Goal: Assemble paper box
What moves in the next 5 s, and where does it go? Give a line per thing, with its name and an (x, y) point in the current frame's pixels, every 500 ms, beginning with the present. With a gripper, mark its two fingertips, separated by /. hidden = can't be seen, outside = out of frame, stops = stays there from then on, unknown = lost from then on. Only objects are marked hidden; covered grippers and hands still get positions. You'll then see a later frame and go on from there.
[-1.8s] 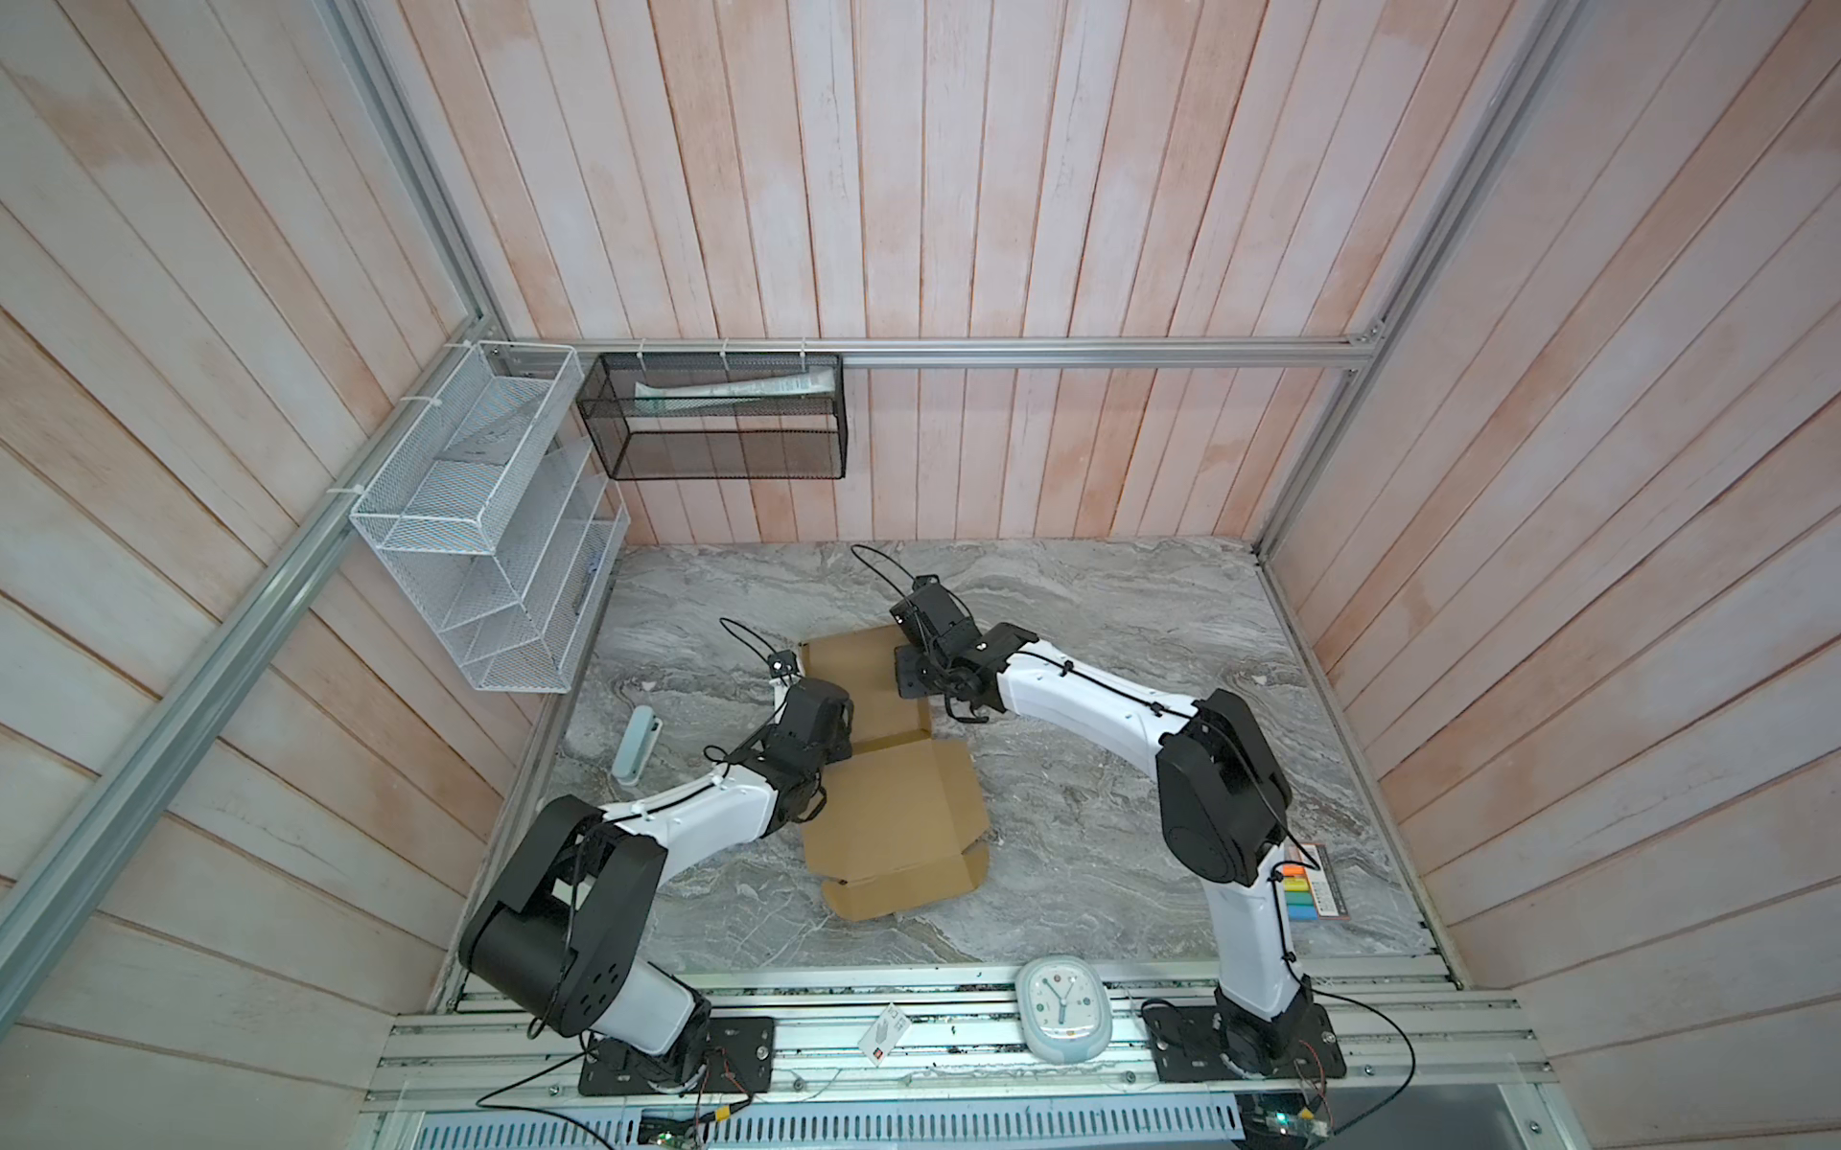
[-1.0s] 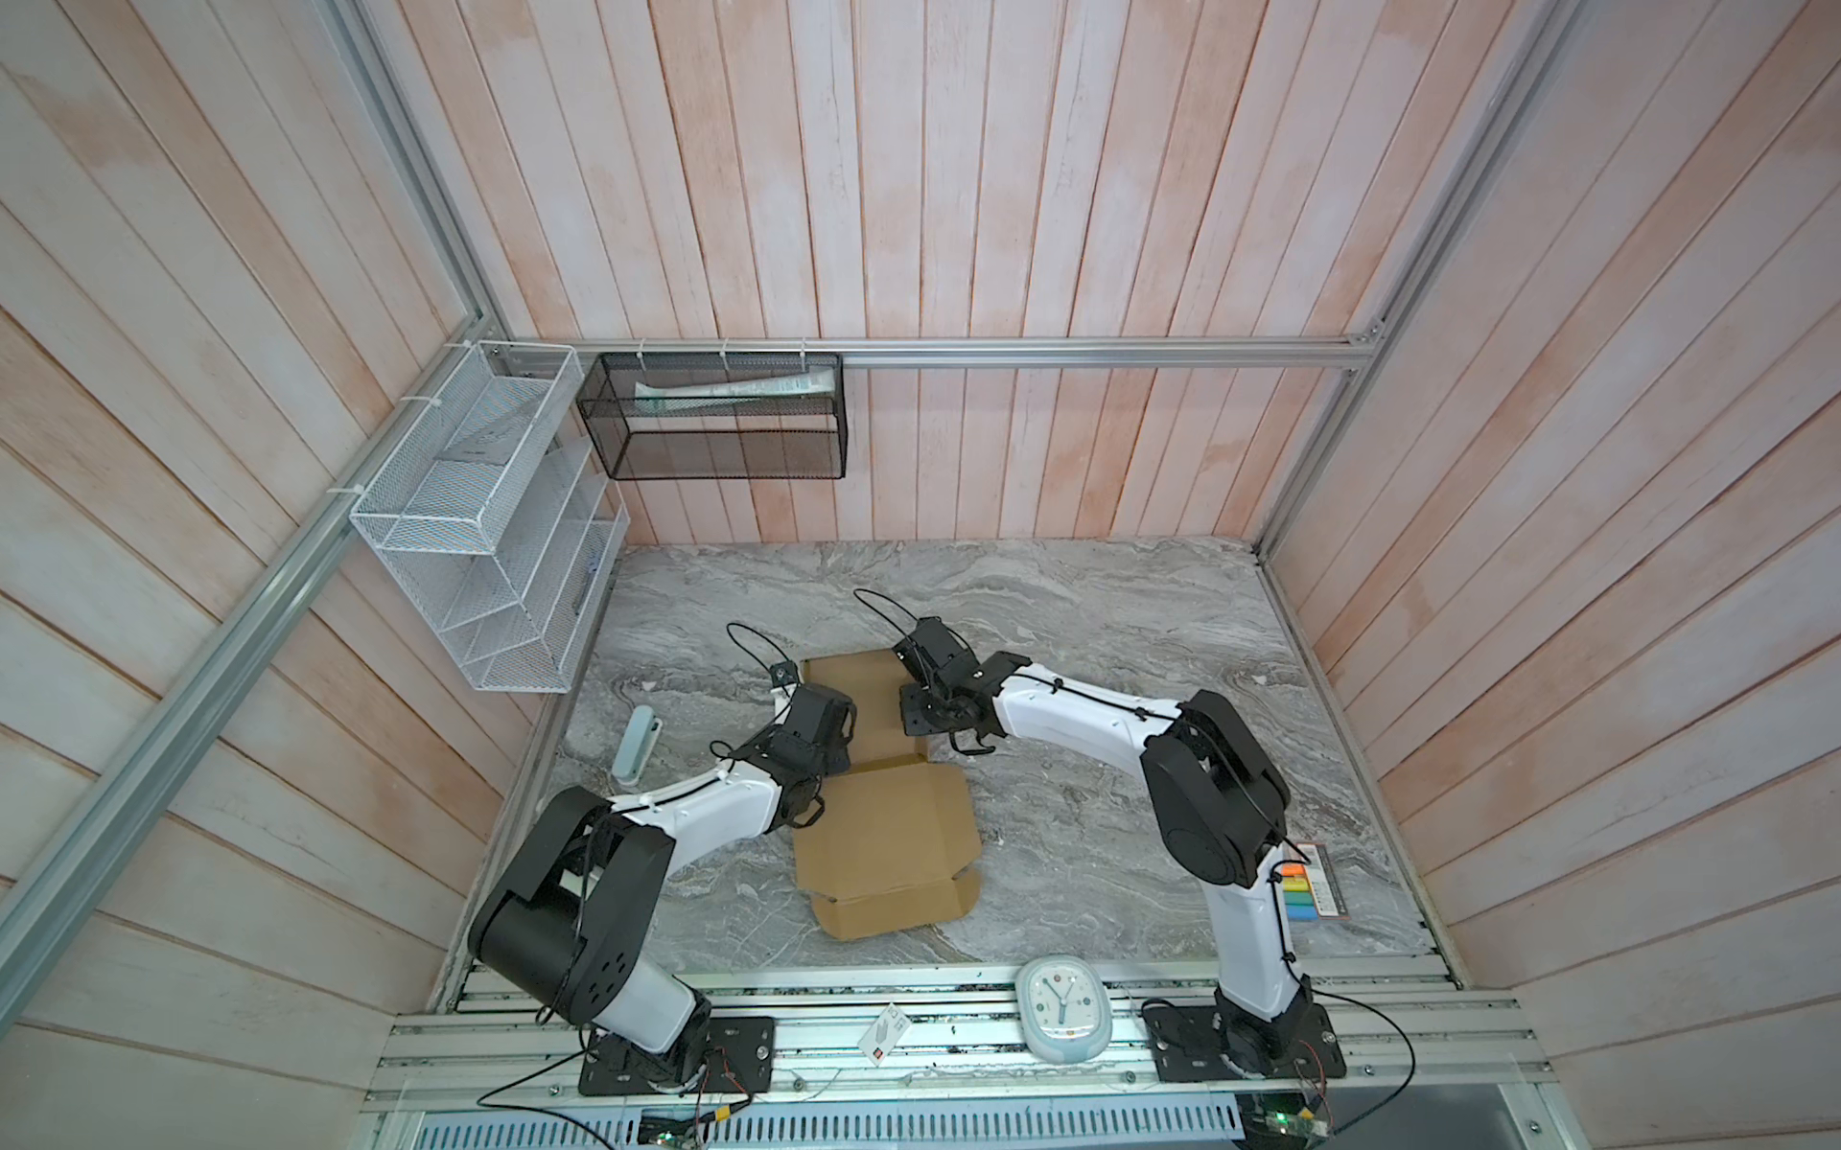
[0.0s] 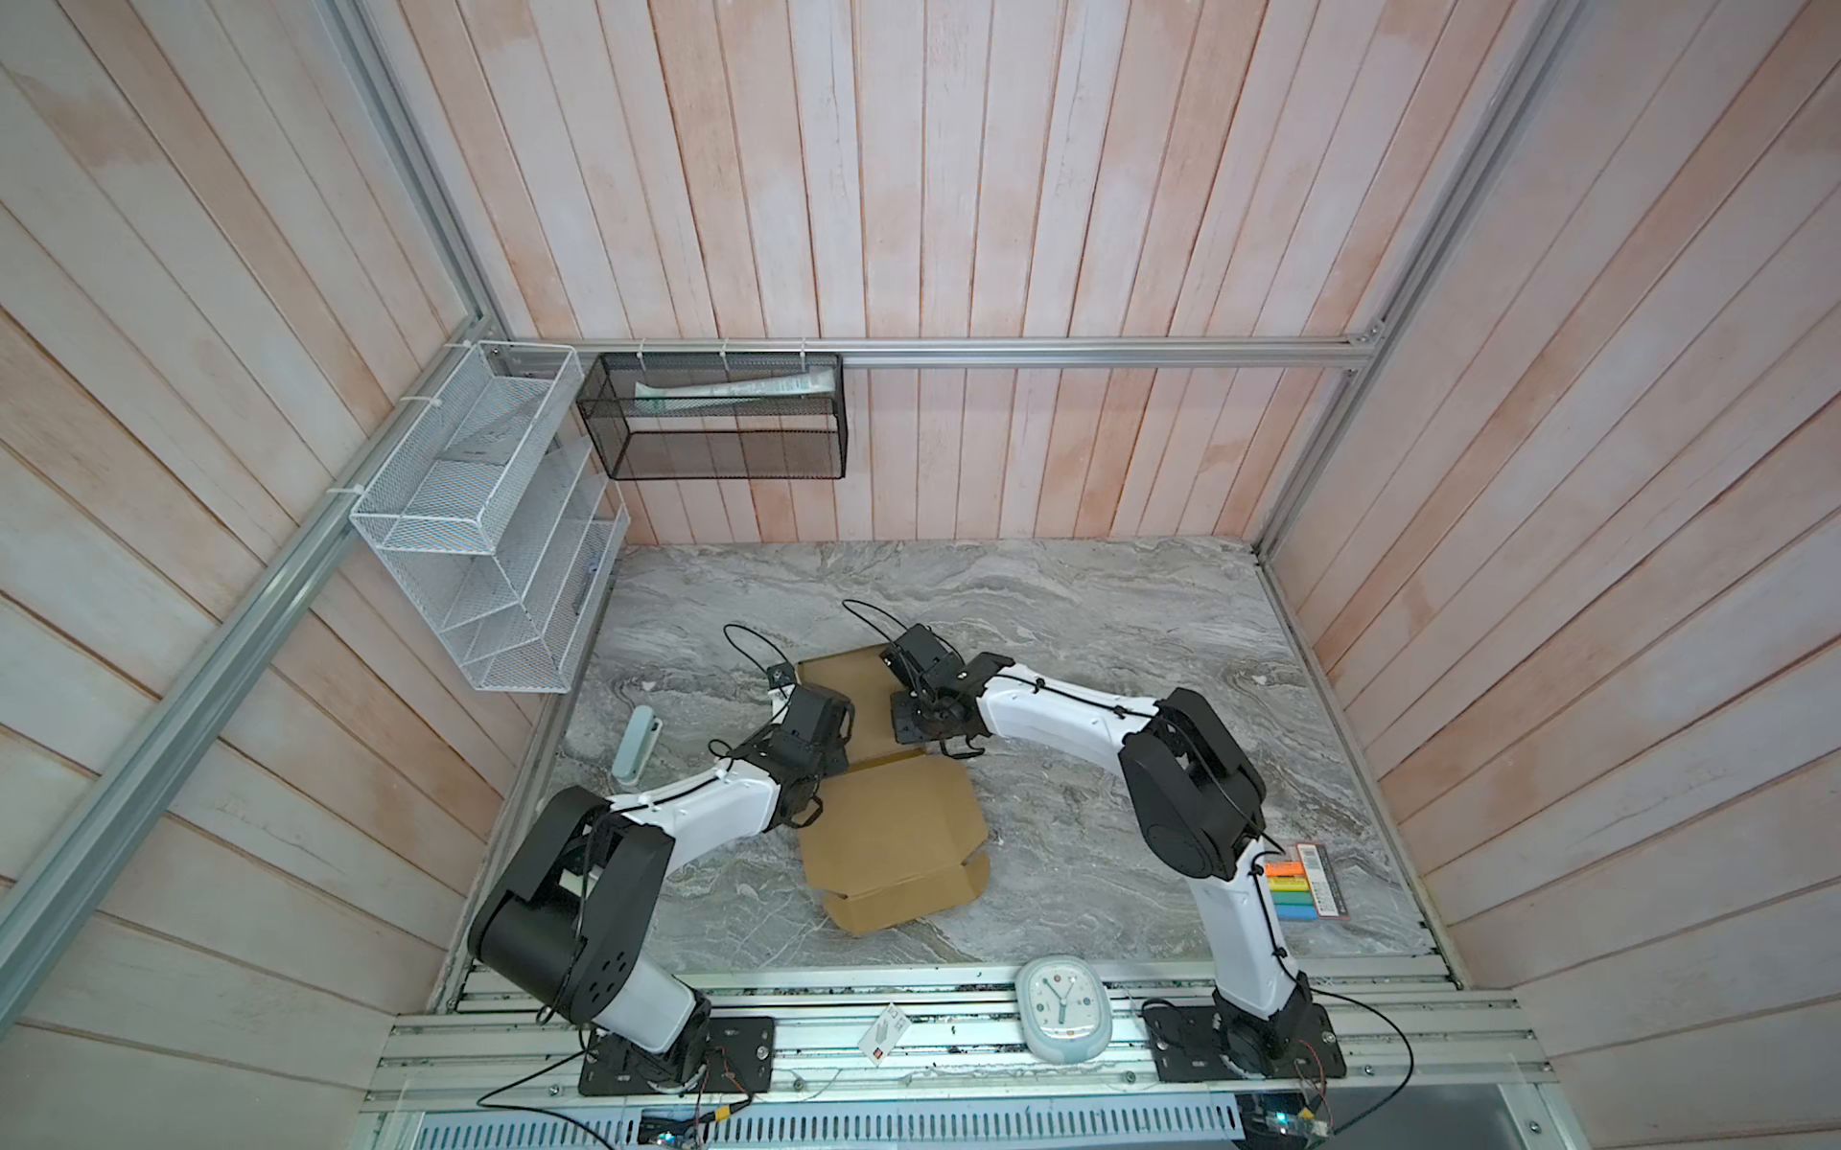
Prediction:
robot's left gripper: (808, 738)/(811, 738) (809, 734)/(811, 734) (807, 732)/(810, 732) (817, 723)/(820, 722) (831, 729)/(833, 729) (831, 745)/(834, 745) (831, 747)/(838, 747) (832, 745)/(843, 745) (828, 740)/(848, 739) (813, 699)/(840, 696) (777, 666)/(812, 660)
robot's right gripper: (912, 721)/(919, 720) (915, 723)/(918, 723) (910, 726)/(925, 723) (919, 696)/(938, 693) (920, 675)/(940, 671) (900, 674)/(916, 671) (892, 691)/(905, 688) (892, 699)/(904, 697) stops

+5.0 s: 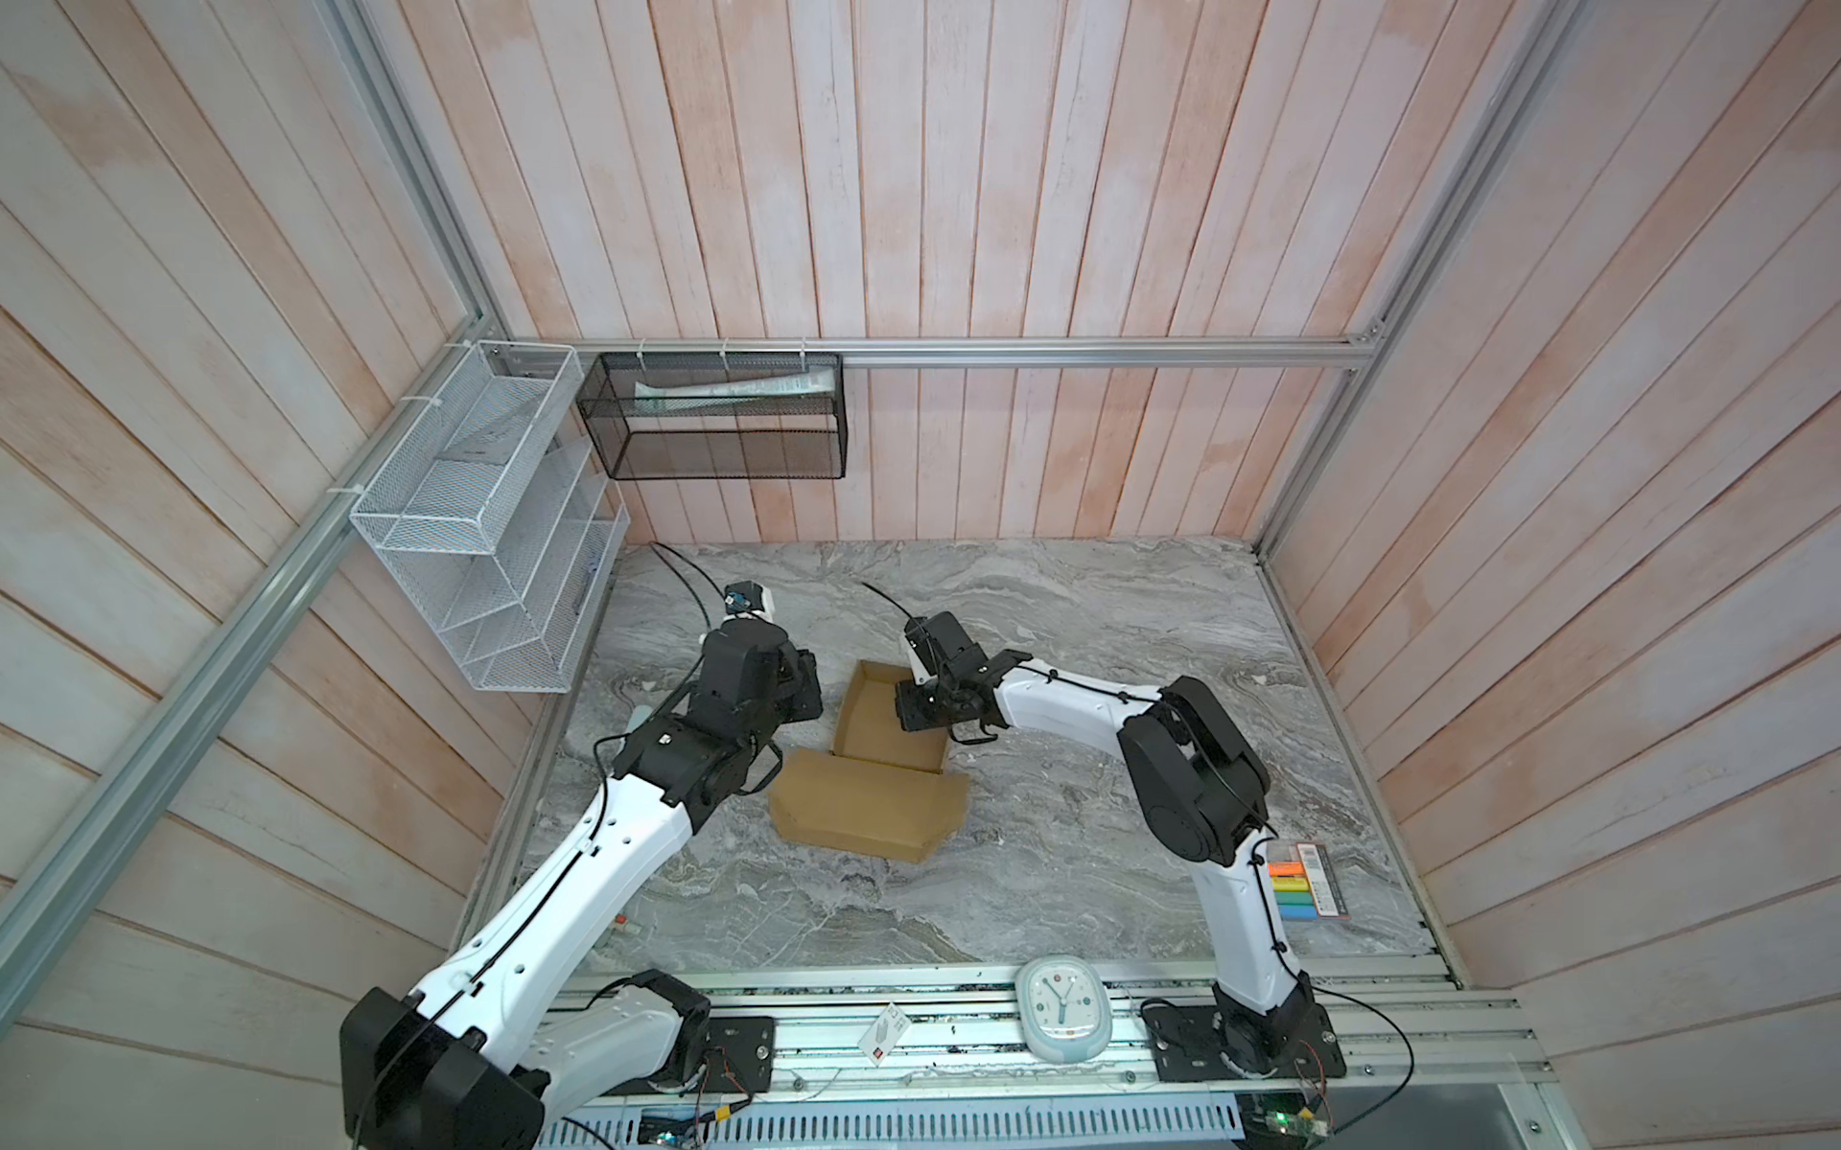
brown cardboard box: (877, 768) (877, 768) (877, 768) (877, 764) (877, 761) (878, 753) (881, 737) (884, 722) (886, 710) (885, 697) (887, 689)
robot's left gripper: (777, 666)/(812, 660) (746, 710)/(783, 702) (727, 801)/(765, 789) (736, 880)/(772, 866) (779, 889)/(809, 873) (813, 836)/(841, 820) (816, 802)/(844, 786) (811, 767)/(840, 750) (809, 731)/(837, 715) (815, 701)/(842, 686) (822, 681)/(848, 666)

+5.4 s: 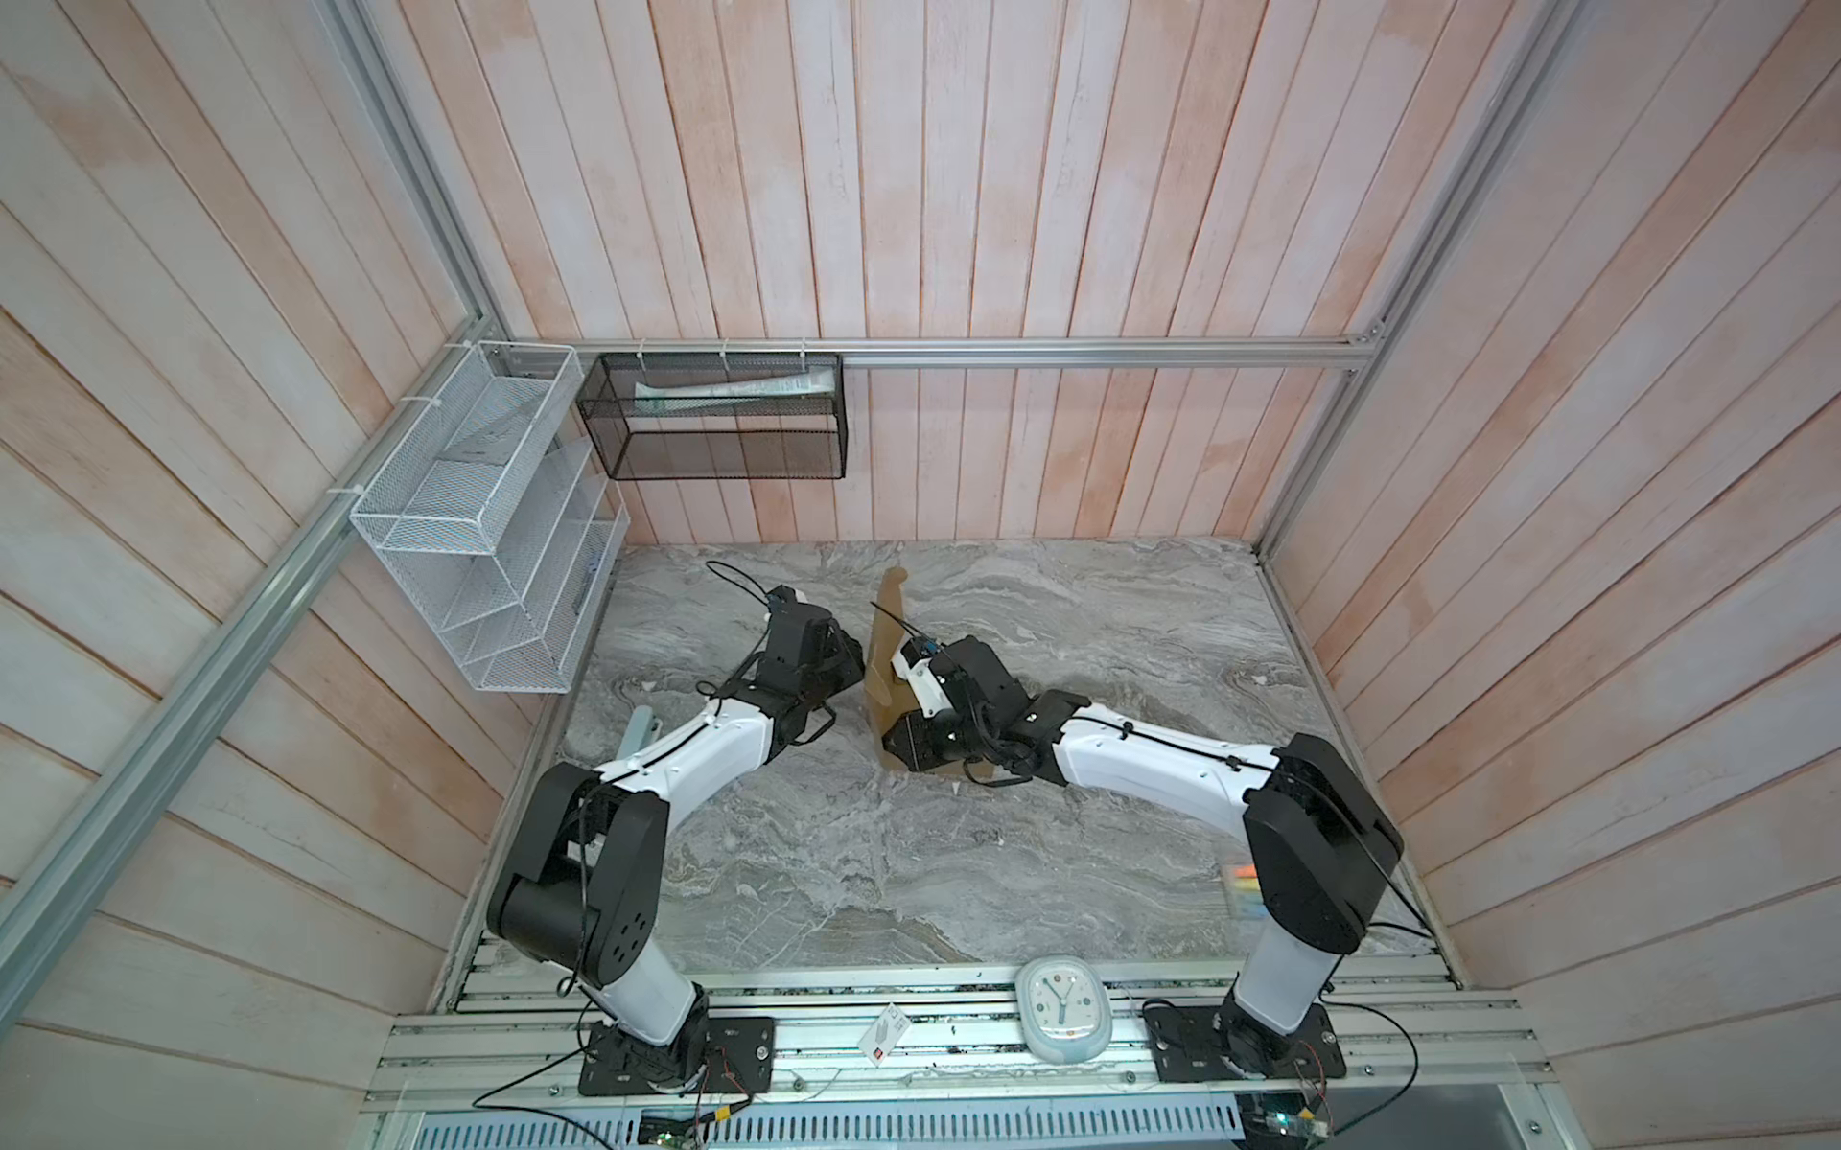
robot's left gripper: (833, 660)/(859, 646) (858, 637)/(883, 625) (849, 633)/(874, 621) (824, 650)/(850, 637) (790, 663)/(818, 650) (774, 683)/(803, 669) (772, 697)/(800, 682) (781, 710)/(807, 694) (783, 716)/(810, 699) (796, 689)/(812, 679) (805, 672)/(806, 671)
robot's right gripper: (883, 742)/(893, 739) (872, 729)/(881, 727) (884, 725)/(893, 724) (913, 711)/(922, 710) (921, 713)/(930, 712) stops

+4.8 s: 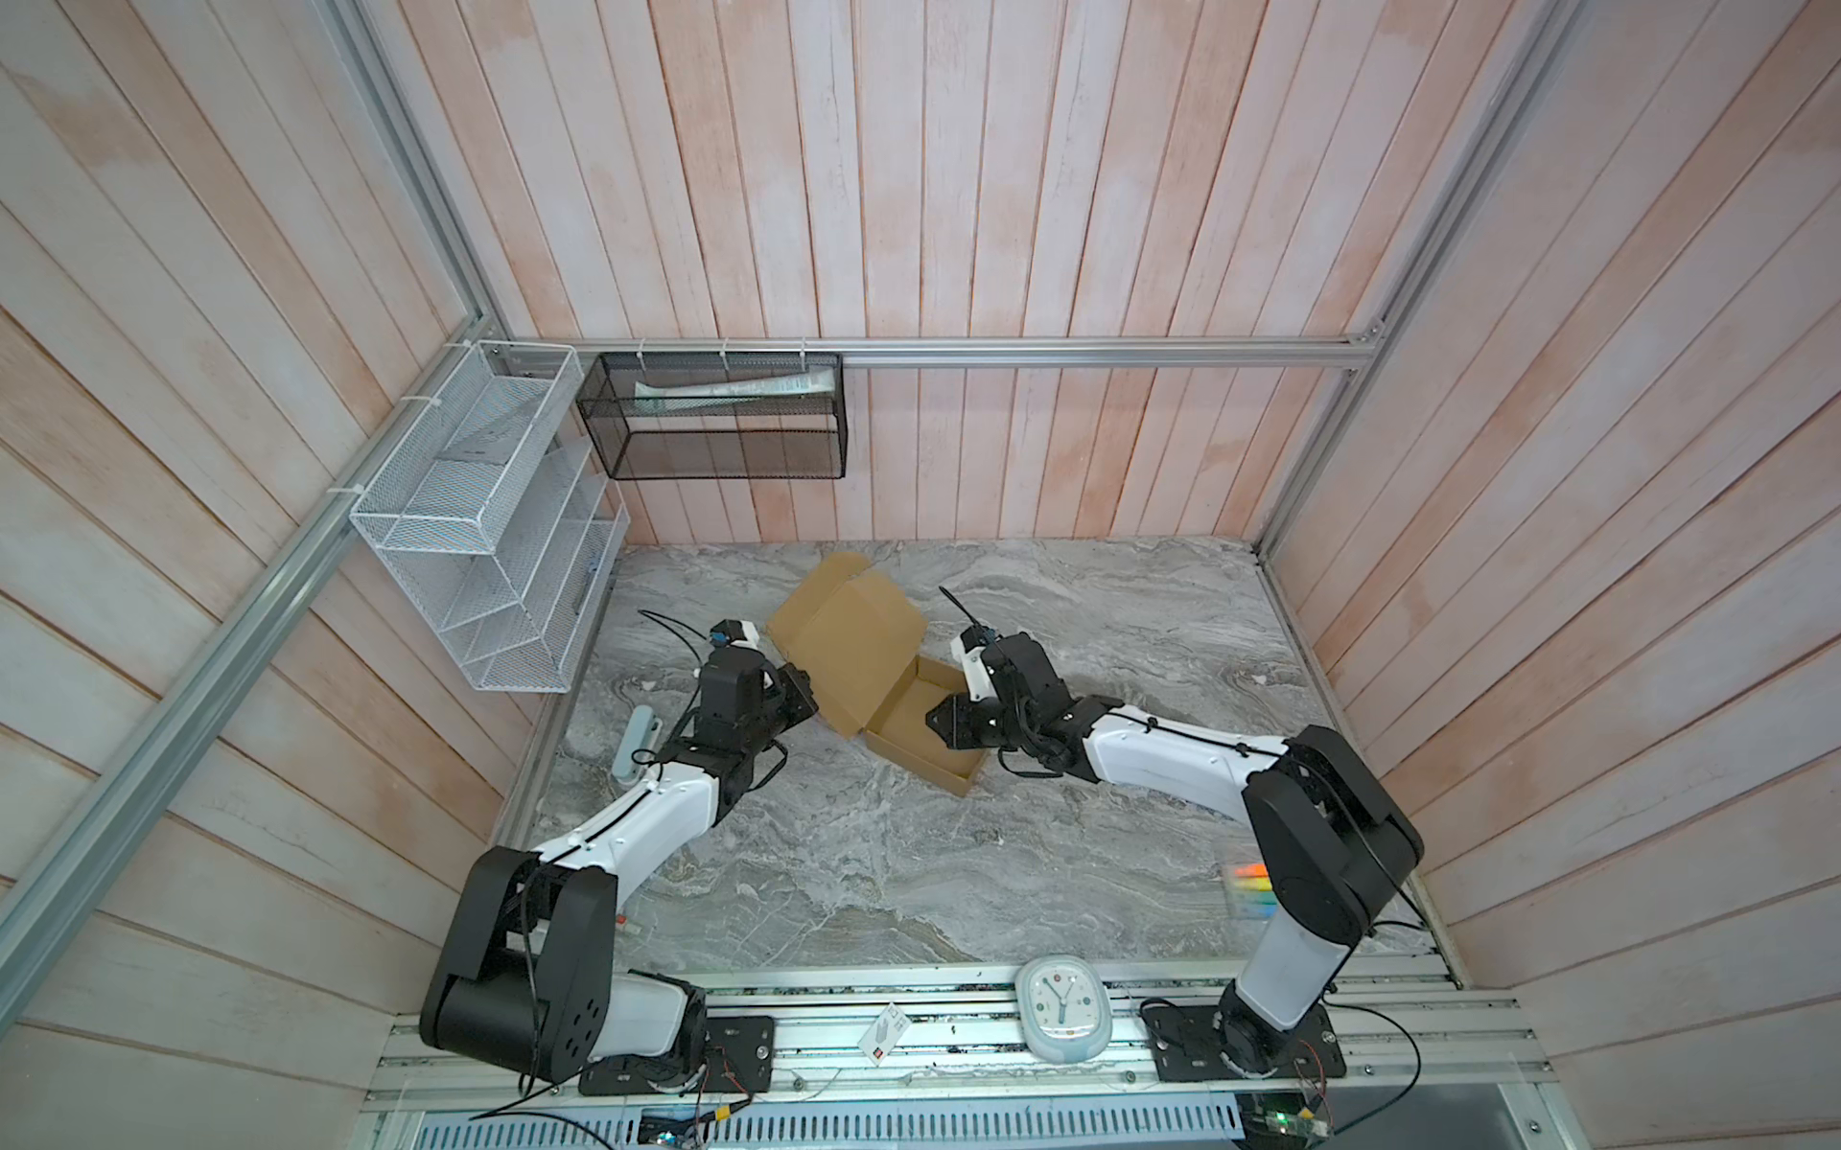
brown cardboard box: (880, 673) (886, 673) (886, 676) (899, 676) (910, 675) (914, 673) (915, 677) stops
robot's left gripper: (802, 678)/(807, 676) (804, 668)/(805, 667) (803, 660)/(804, 660) (821, 638)/(822, 638) (834, 646)/(835, 646) (841, 642)/(841, 642) stops
robot's right gripper: (927, 718)/(936, 718) (928, 691)/(945, 690) (968, 646)/(987, 645) (984, 593)/(1002, 590) (967, 586)/(983, 578) (959, 593)/(969, 587) (963, 602)/(963, 602) (970, 612)/(970, 612) stops

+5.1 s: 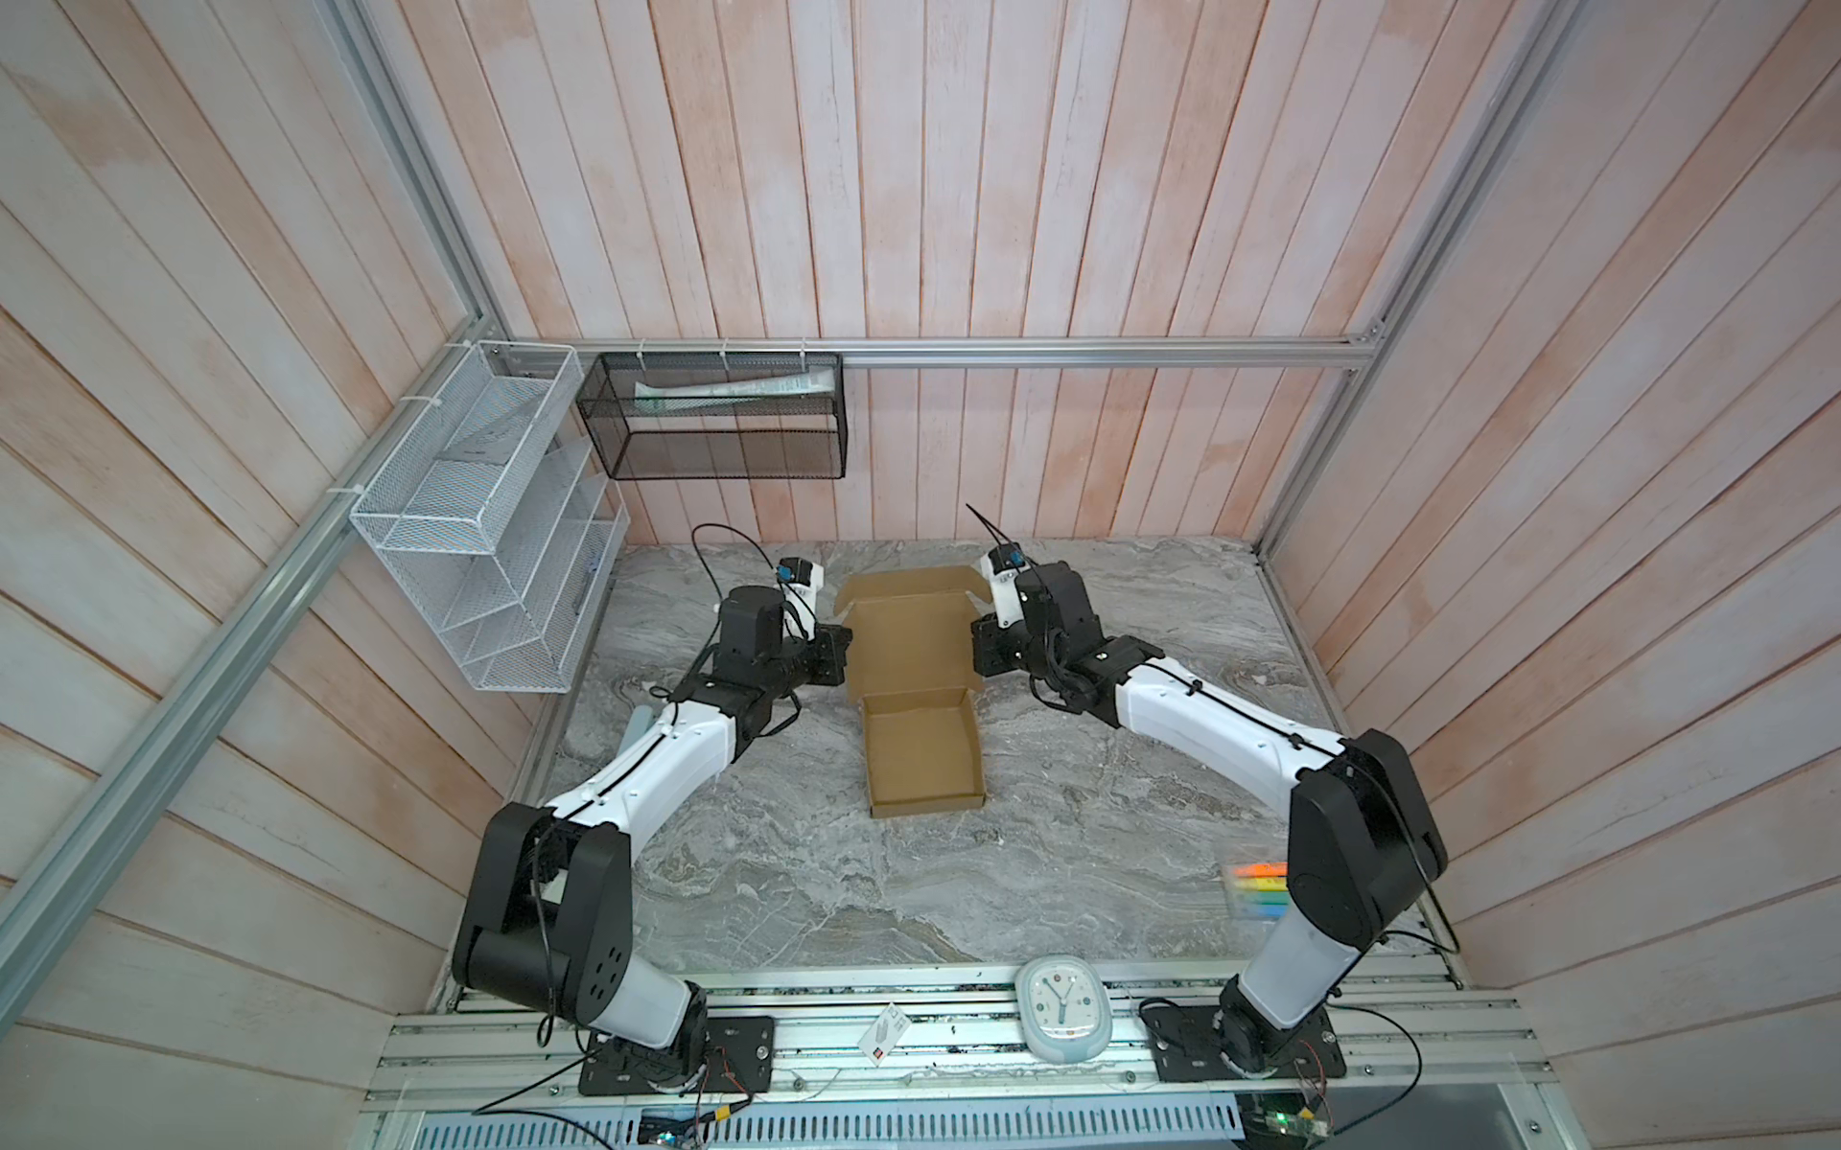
brown cardboard box: (918, 690) (906, 693) (897, 697) (900, 708) (896, 717) (895, 722) (895, 724) stops
robot's left gripper: (849, 635)/(850, 635) (844, 633)/(845, 633) (841, 641)/(841, 641) (840, 656)/(841, 656) (834, 668)/(835, 668) (836, 672)/(837, 672) (837, 675)/(838, 675) stops
robot's right gripper: (973, 627)/(973, 626) (964, 630)/(964, 630) (958, 644)/(958, 644) (959, 654)/(959, 654) (954, 663)/(955, 663) (953, 670)/(954, 670) (945, 674)/(956, 671) (952, 675)/(953, 675) (947, 682)/(948, 682) (940, 686)/(944, 684) (930, 689)/(943, 685)

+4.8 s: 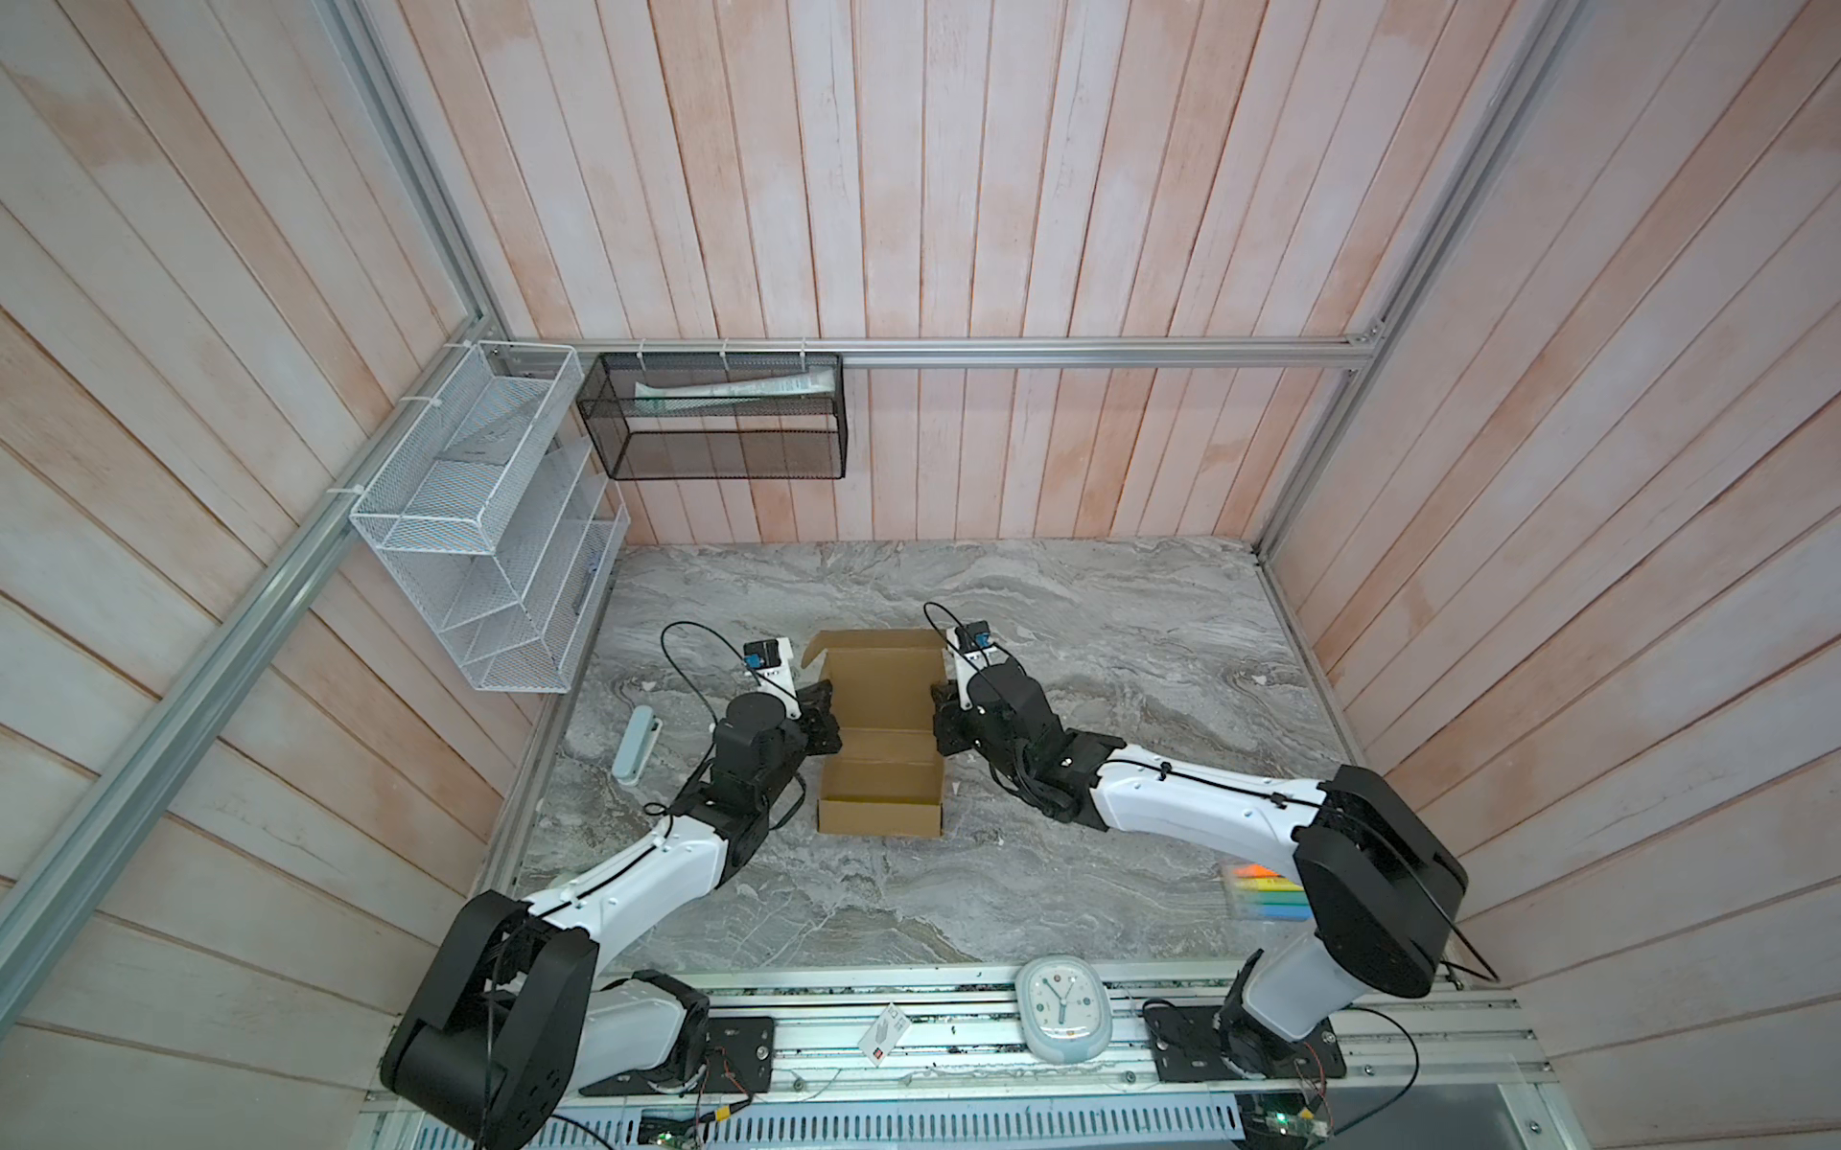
robot's right gripper: (932, 688)/(944, 685) (925, 690)/(940, 686) (923, 693)/(938, 689) (931, 702)/(949, 697) (950, 692)/(977, 684) (911, 658)/(941, 633) (887, 665)/(911, 634) (876, 661)/(896, 628) (876, 671)/(892, 640) (880, 674)/(890, 652) (884, 673)/(888, 664)

